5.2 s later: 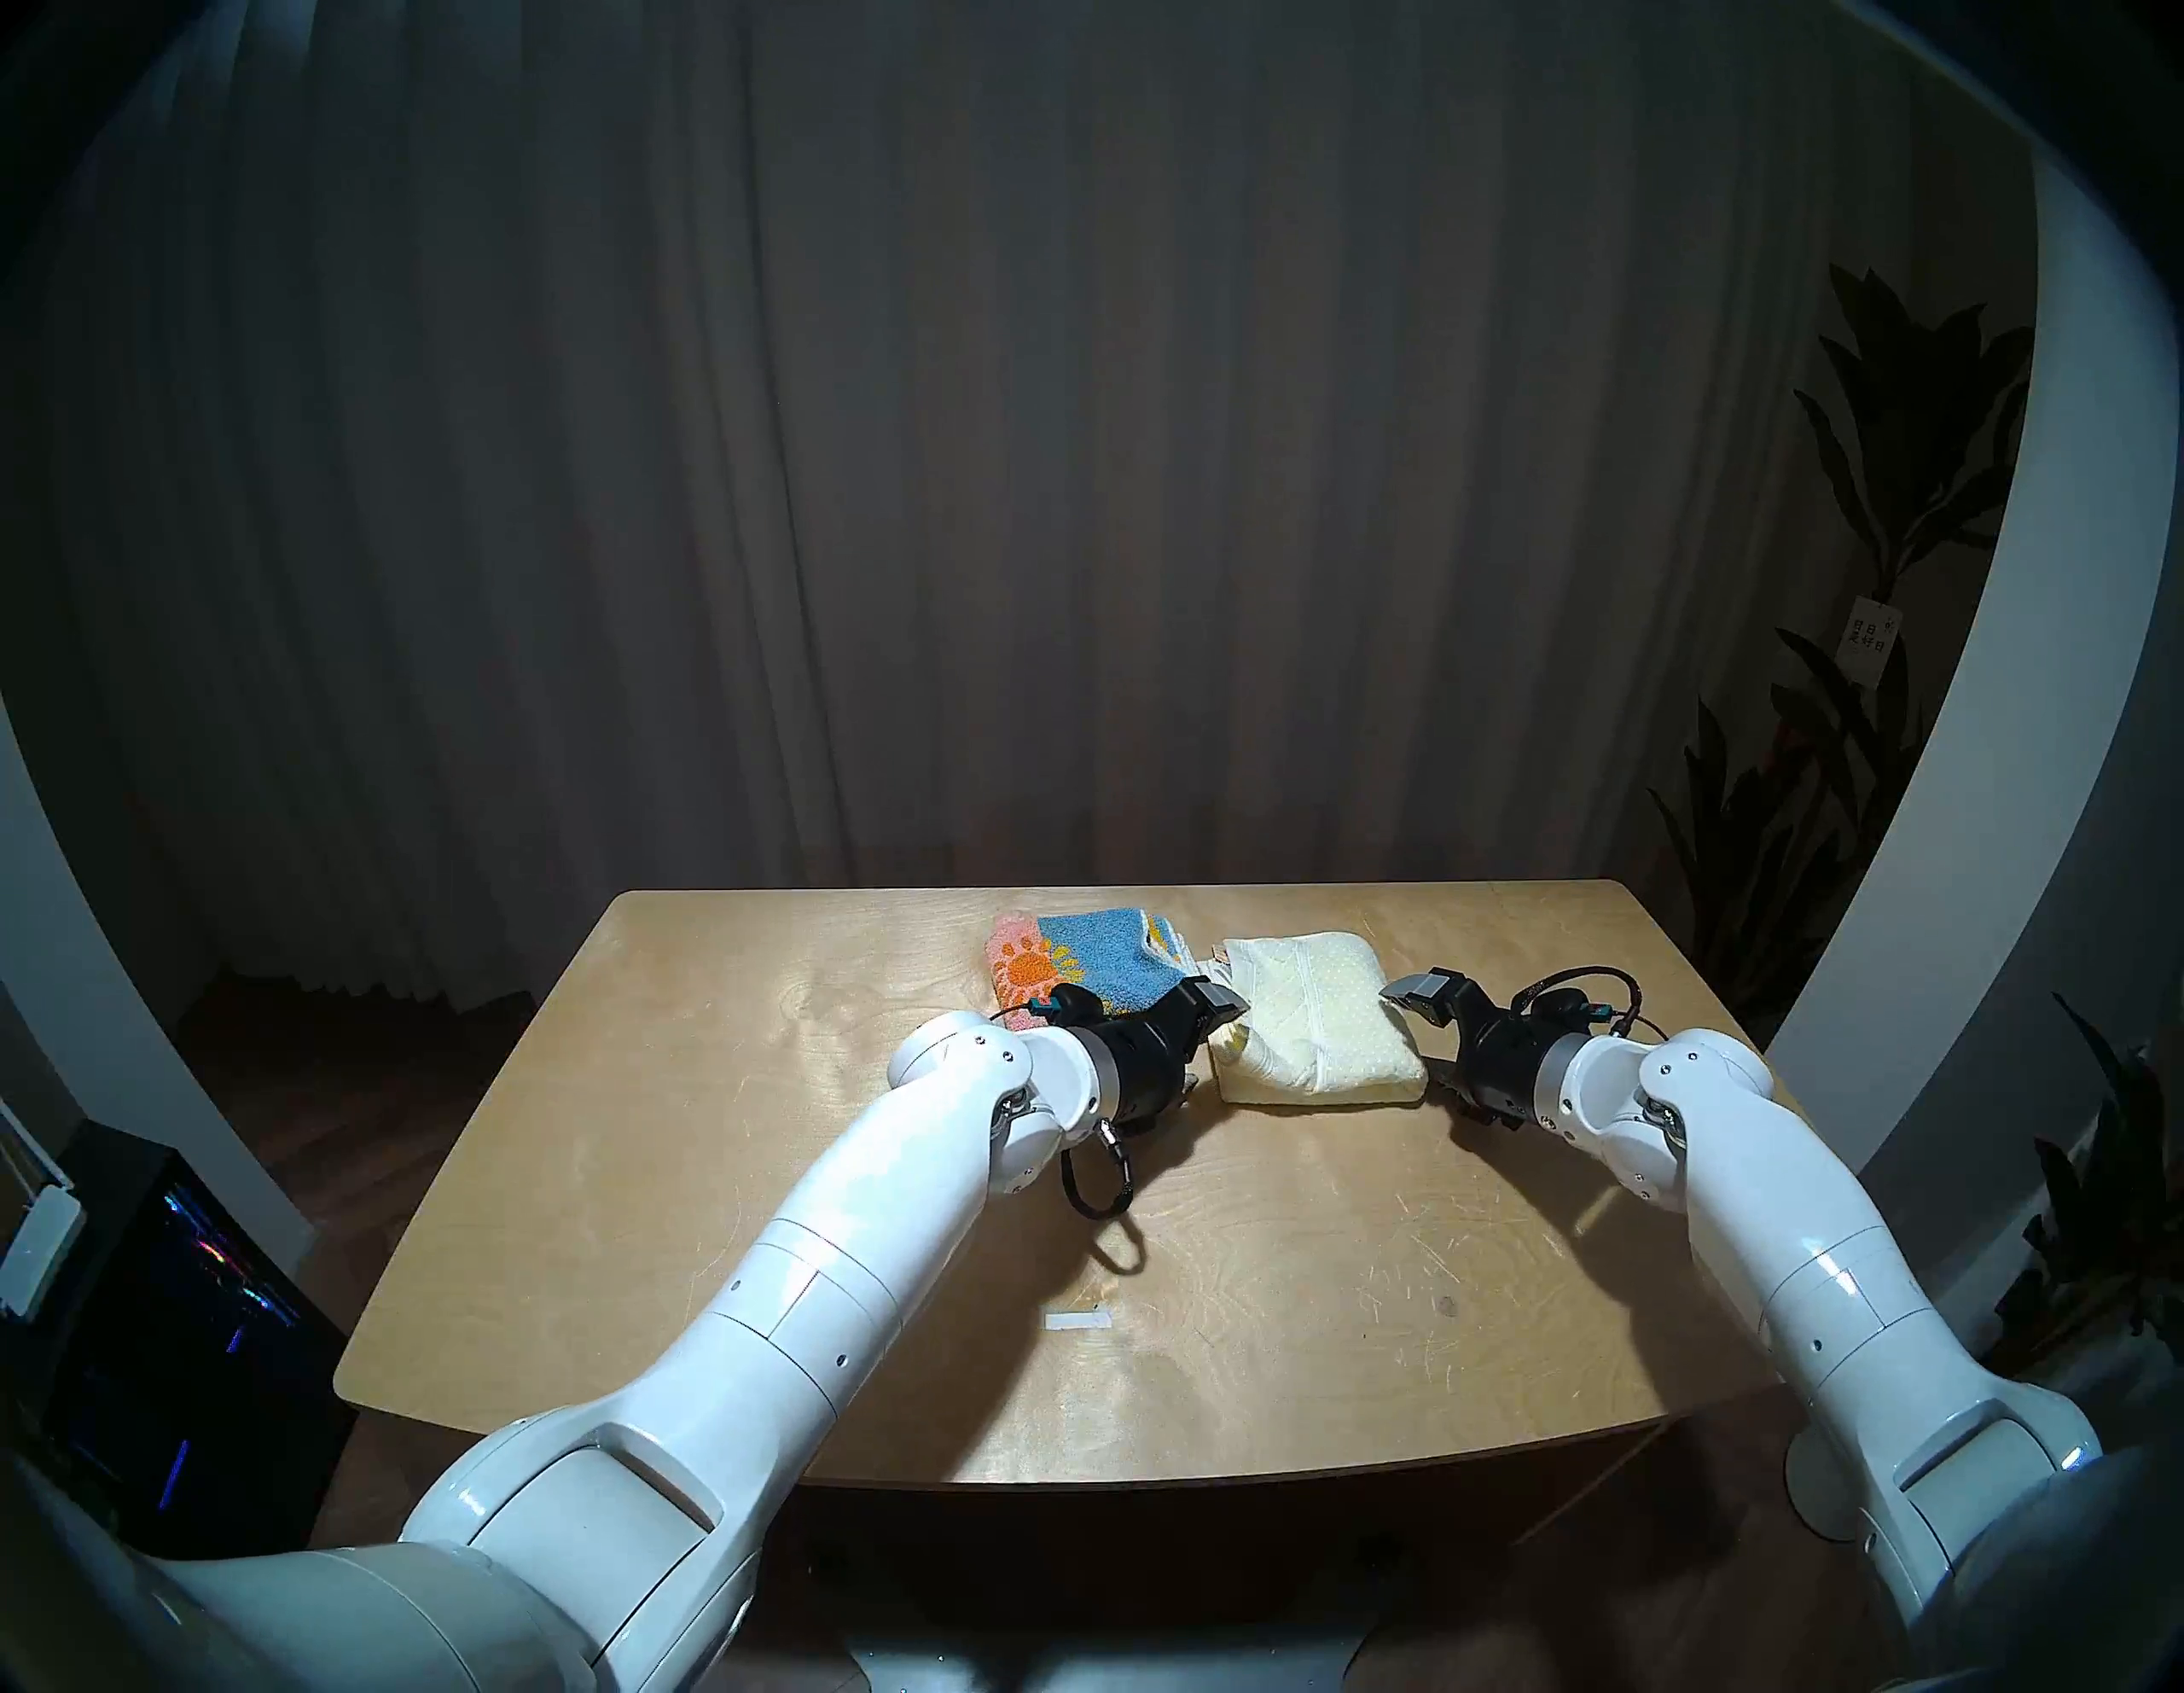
pale yellow towel: (1314, 1021) (1317, 1021) (1319, 1021) (1321, 1021) (1321, 1017) (1327, 1009) (1343, 983) (1360, 926) (1323, 883) (1235, 870) (1179, 898)
robot's left gripper: (1202, 1076)/(1248, 1012) (1242, 1089)/(1284, 1027) (1242, 1068)/(1281, 1011) (1254, 1068)/(1295, 1016) (1266, 1053)/(1286, 1030) (1268, 1038)/(1269, 1037) (1279, 1014)/(1280, 1012) (1312, 935)/(1313, 933) (1260, 871)/(1261, 869) (1172, 851)/(1173, 849) (1097, 889)/(1098, 887)
robot's right gripper: (1408, 1055)/(1379, 992) (1403, 1054)/(1375, 990) (1395, 1051)/(1369, 987) (1392, 1052)/(1366, 991) (1390, 1058)/(1369, 1007) (1384, 1032)/(1383, 1027) (1404, 978)/(1403, 974) (1436, 916)/(1436, 912) (1391, 869)/(1391, 865) (1299, 866)/(1298, 862) (1226, 878)/(1225, 876)

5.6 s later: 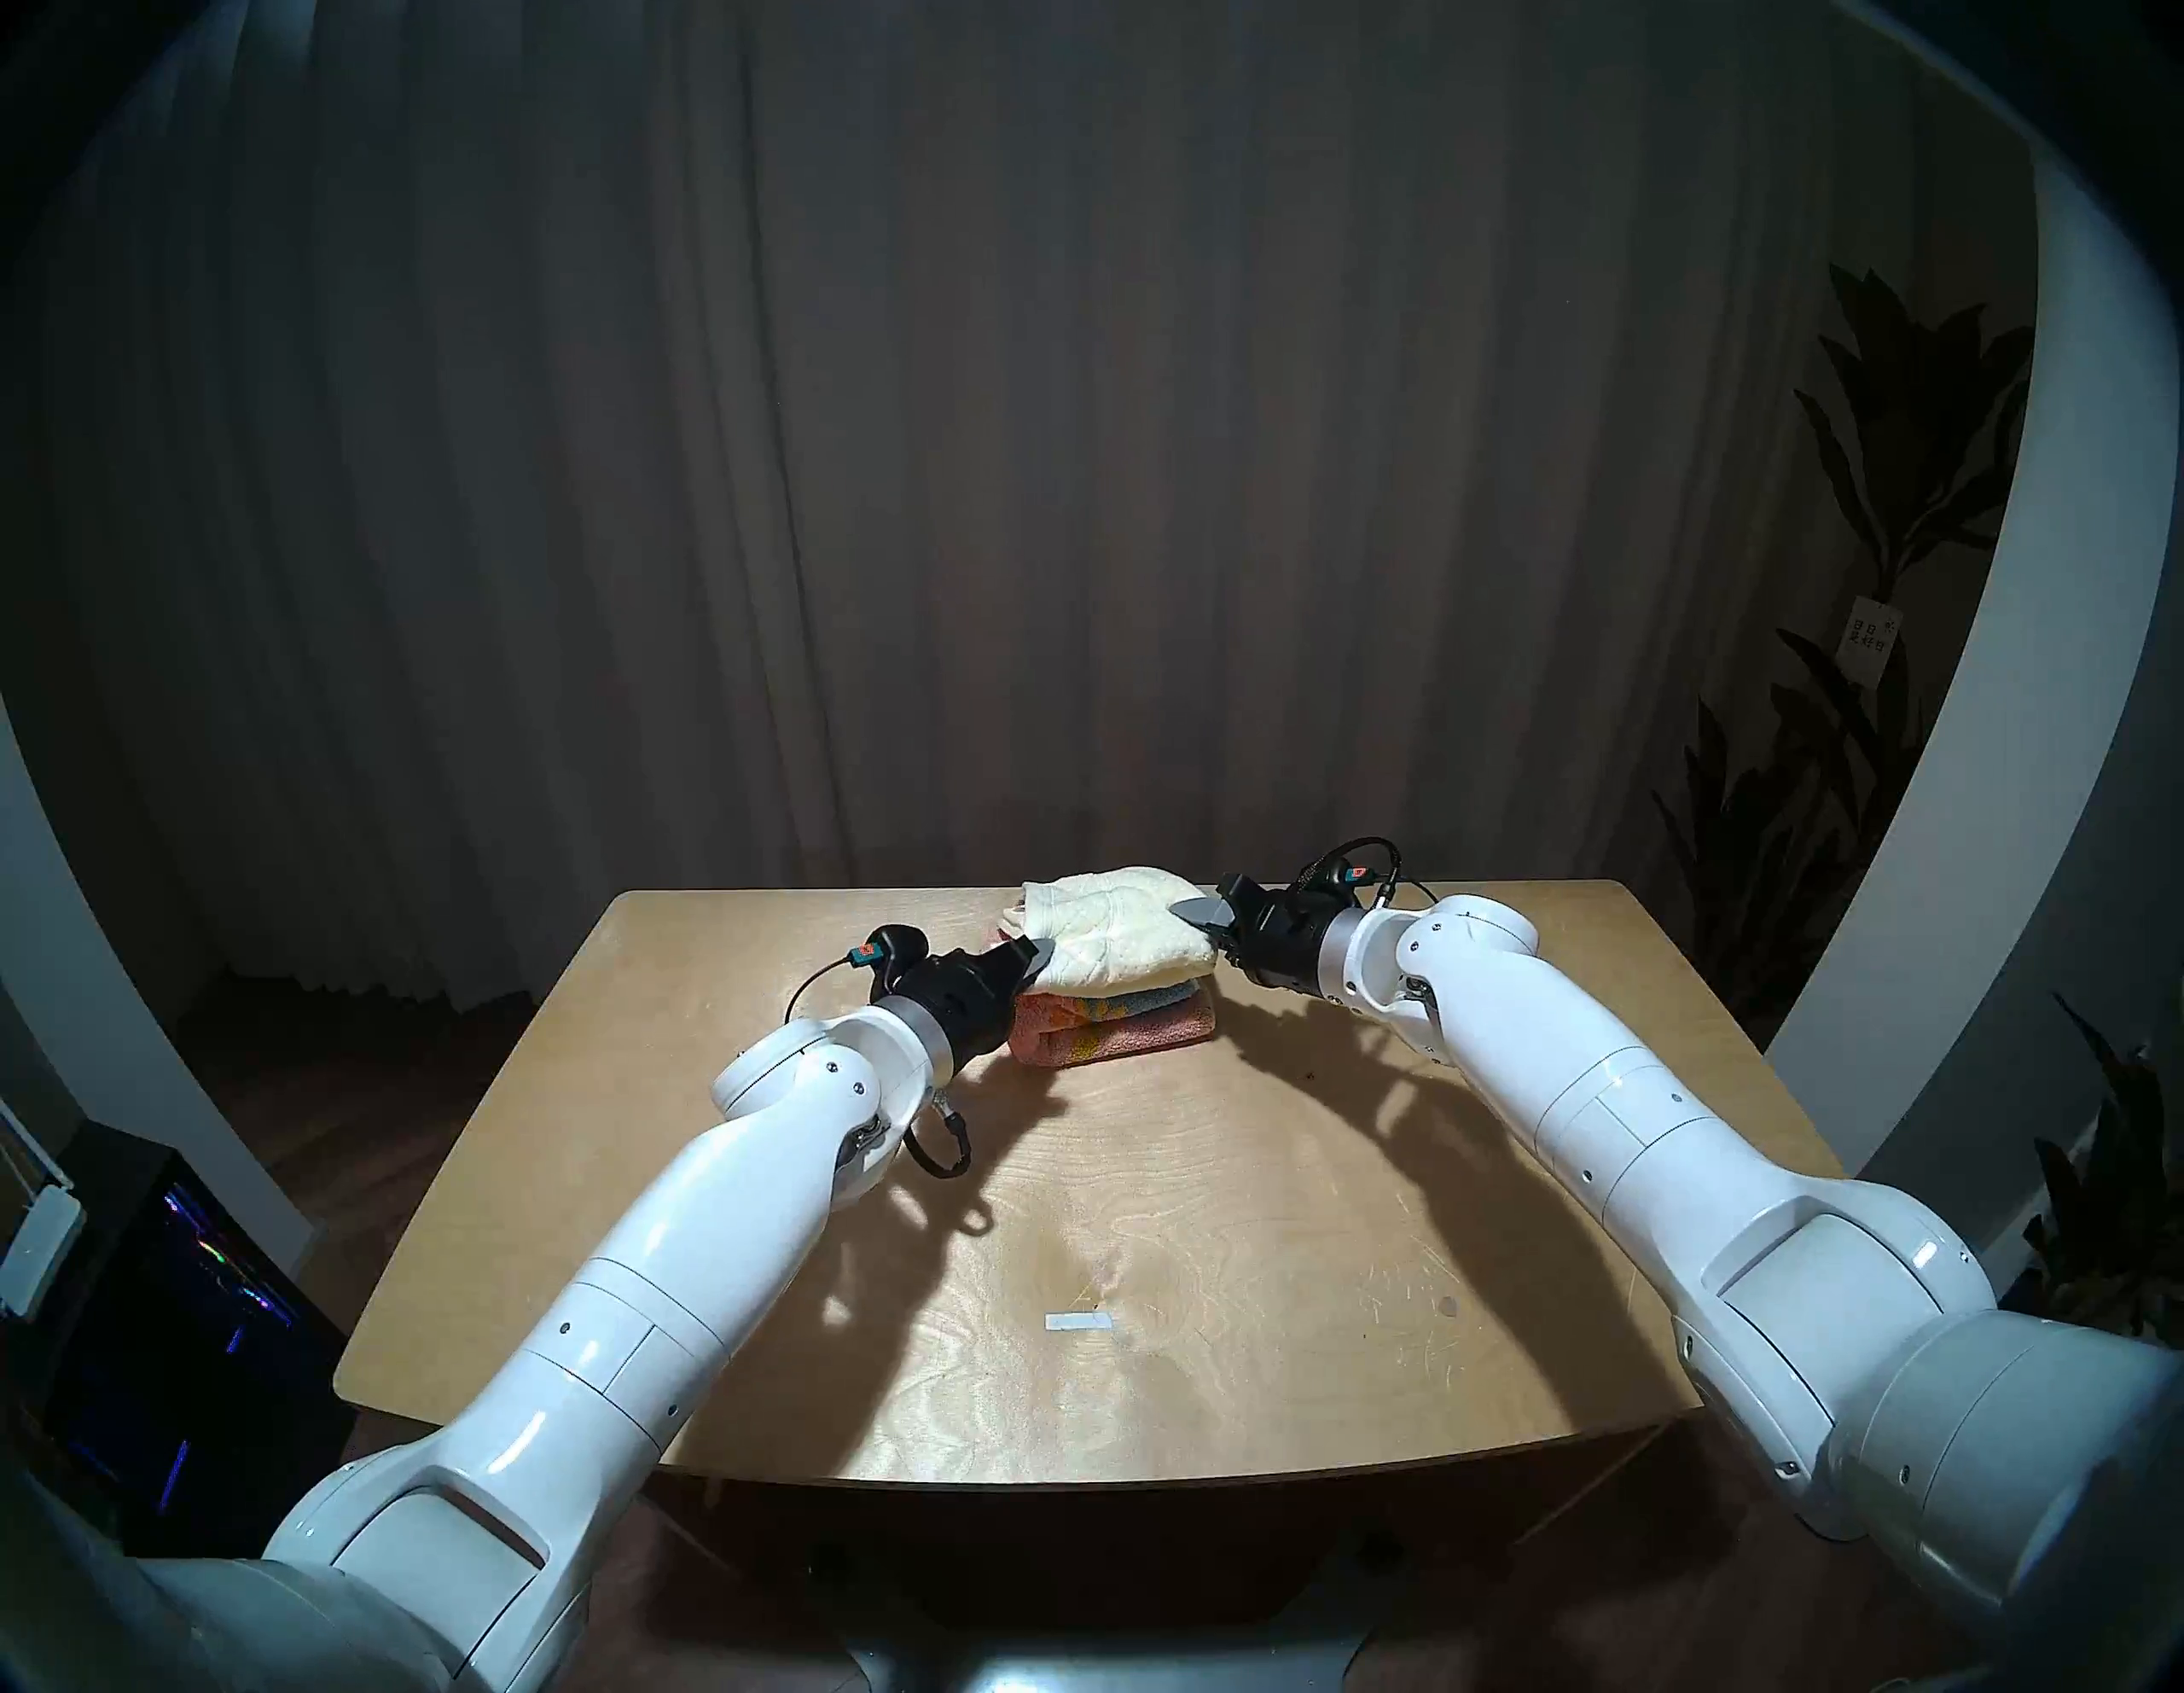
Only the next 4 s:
robot's left gripper: (1048, 954)/(1049, 952) (1048, 975)/(1050, 974) (1039, 982)/(1040, 981) (988, 1002)/(1043, 956) (897, 968)/(965, 934) (820, 976)/(902, 959) (749, 937)/(841, 937) (717, 896)/(815, 916) (710, 876)/(808, 892)
robot's right gripper: (1173, 914)/(1172, 912) (1167, 909)/(1166, 907) (1208, 934)/(1167, 888) (1232, 939)/(1192, 892) (1278, 877)/(1228, 847) (1282, 923)/(1221, 914) (1341, 880)/(1270, 884) (1418, 824)/(1337, 827) (1450, 845)/(1368, 844)

